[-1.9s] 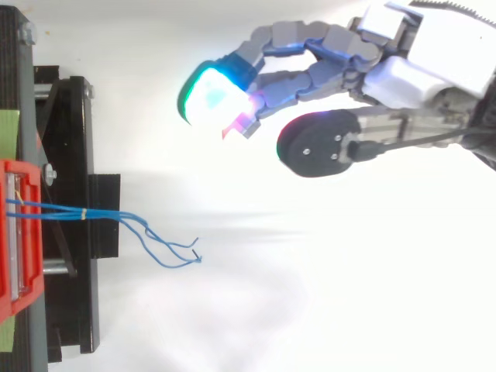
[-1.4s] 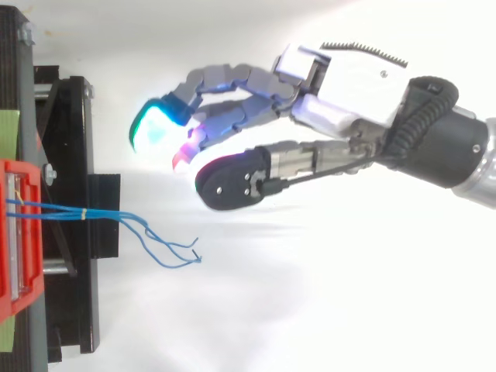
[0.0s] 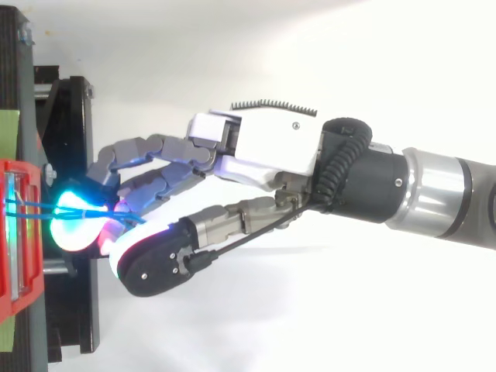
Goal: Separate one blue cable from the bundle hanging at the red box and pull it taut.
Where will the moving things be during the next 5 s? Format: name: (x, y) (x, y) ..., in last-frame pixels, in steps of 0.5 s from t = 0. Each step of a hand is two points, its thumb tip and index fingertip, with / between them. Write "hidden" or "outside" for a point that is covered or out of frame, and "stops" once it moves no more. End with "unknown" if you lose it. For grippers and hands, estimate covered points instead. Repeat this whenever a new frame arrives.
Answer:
blue cable: (105, 214) (107, 226) (118, 217) (128, 181) (138, 157) (136, 152) (124, 158) (113, 166) (111, 177) (116, 185) (132, 186)
blue cable: (110, 215) (110, 228) (124, 221) (135, 184) (144, 160) (141, 155) (129, 160) (118, 168) (115, 179) (121, 189) (137, 190)
blue cable: (113, 217) (113, 231) (128, 223) (138, 186) (147, 162) (144, 157) (132, 162) (121, 169) (118, 182) (124, 192) (140, 193)
five-fingered robot hand: (116, 270)/(68, 246) (125, 299)/(82, 281) (134, 281)/(95, 267) (142, 240)/(102, 230) (142, 215)/(105, 211) (138, 206)/(108, 203) (135, 206)/(105, 200) (135, 206)/(100, 197) (139, 215)/(103, 204) (151, 252)/(116, 241) (170, 250)/(140, 240)

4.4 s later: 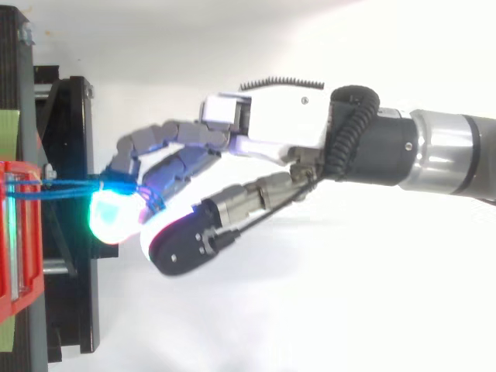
blue cable: (112, 184) (131, 189) (125, 187) (110, 196) (111, 196) (117, 199) (137, 201) (155, 196) (171, 196) (178, 193) (176, 192)
blue cable: (118, 188) (136, 193) (129, 190) (115, 199) (116, 199) (123, 202) (144, 204) (163, 199) (181, 199) (190, 198) (185, 197)
blue cable: (121, 191) (139, 196) (133, 193) (118, 202) (119, 202) (126, 204) (148, 206) (166, 202) (183, 202) (189, 201) (183, 199)
five-fingered robot hand: (146, 250)/(110, 239) (169, 257)/(138, 245) (163, 218)/(132, 212) (148, 194)/(115, 189) (150, 210)/(114, 204) (150, 233)/(111, 225) (150, 242)/(123, 234) (163, 236)/(142, 233) (172, 226)/(156, 235) (180, 223)/(166, 233) (179, 223)/(169, 231)

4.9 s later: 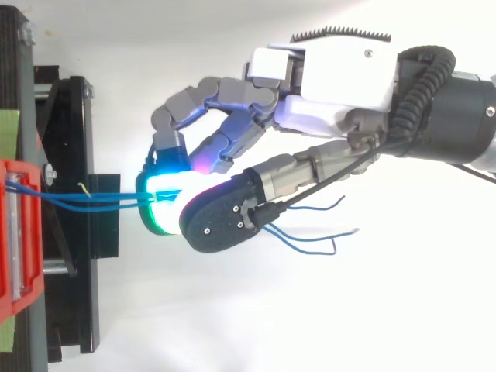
blue cable: (185, 197) (185, 196) (185, 195) (185, 194) (185, 193) (182, 193) (171, 196) (168, 193) (176, 192) (180, 193) (184, 193)
blue cable: (183, 199) (181, 198) (185, 198) (187, 200) (190, 198) (191, 197) (184, 206) (157, 216) (161, 218) stops
five-fingered robot hand: (179, 223)/(169, 231) (181, 223)/(171, 229) (182, 222)/(171, 227) (188, 234)/(173, 228) (181, 221)/(174, 226) (176, 212)/(173, 223) (185, 228)/(173, 223) (193, 237)/(175, 223) (182, 208)/(176, 222) (179, 207)/(177, 222) (176, 207)/(178, 222)

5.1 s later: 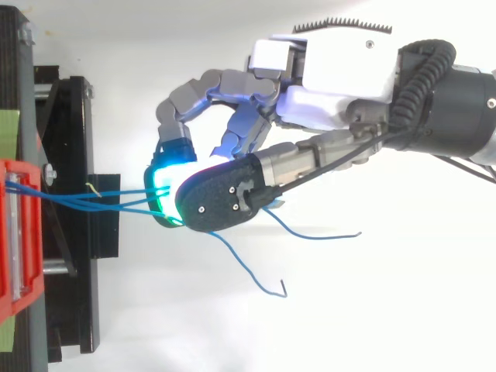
blue cable: (175, 187) (175, 183) (175, 184) (175, 184) (176, 183) (179, 182) (176, 184) (176, 184) (183, 184) (184, 173) (182, 157)
blue cable: (185, 193) (189, 188) (192, 191) (194, 190) (195, 193) (197, 198) (199, 202) (201, 202) (201, 215) (139, 233) (103, 232)
blue cable: (163, 216) (163, 216) (164, 217) (165, 217) (162, 217) (155, 216) (151, 219) (147, 219) (132, 228) (125, 229) (112, 218)
five-fingered robot hand: (175, 207)/(178, 222) (192, 241)/(178, 224) (178, 195)/(179, 223) (183, 209)/(180, 224) (181, 202)/(181, 224) (185, 219)/(184, 223) (184, 205)/(187, 223) (186, 221)/(188, 222) (199, 226)/(198, 219) (202, 179)/(205, 203) (205, 150)/(209, 183)

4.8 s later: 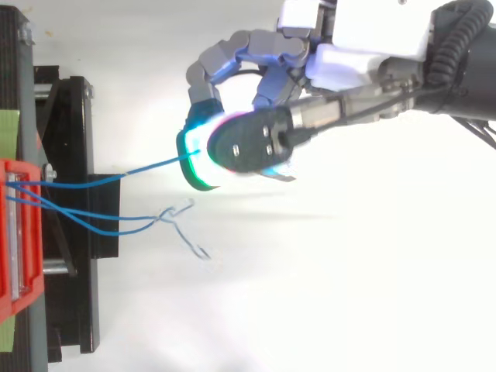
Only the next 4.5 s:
blue cable: (182, 157) (181, 158) (180, 160) (179, 161) (178, 164) (179, 168) stops
blue cable: (107, 232) (97, 232) (90, 231) stops
blue cable: (115, 218) (107, 218) stops
five-fingered robot hand: (207, 149)/(210, 184) (203, 153)/(208, 182) (199, 156)/(207, 180) (200, 157)/(206, 182) (203, 161)/(208, 184) (205, 170)/(213, 188) stops

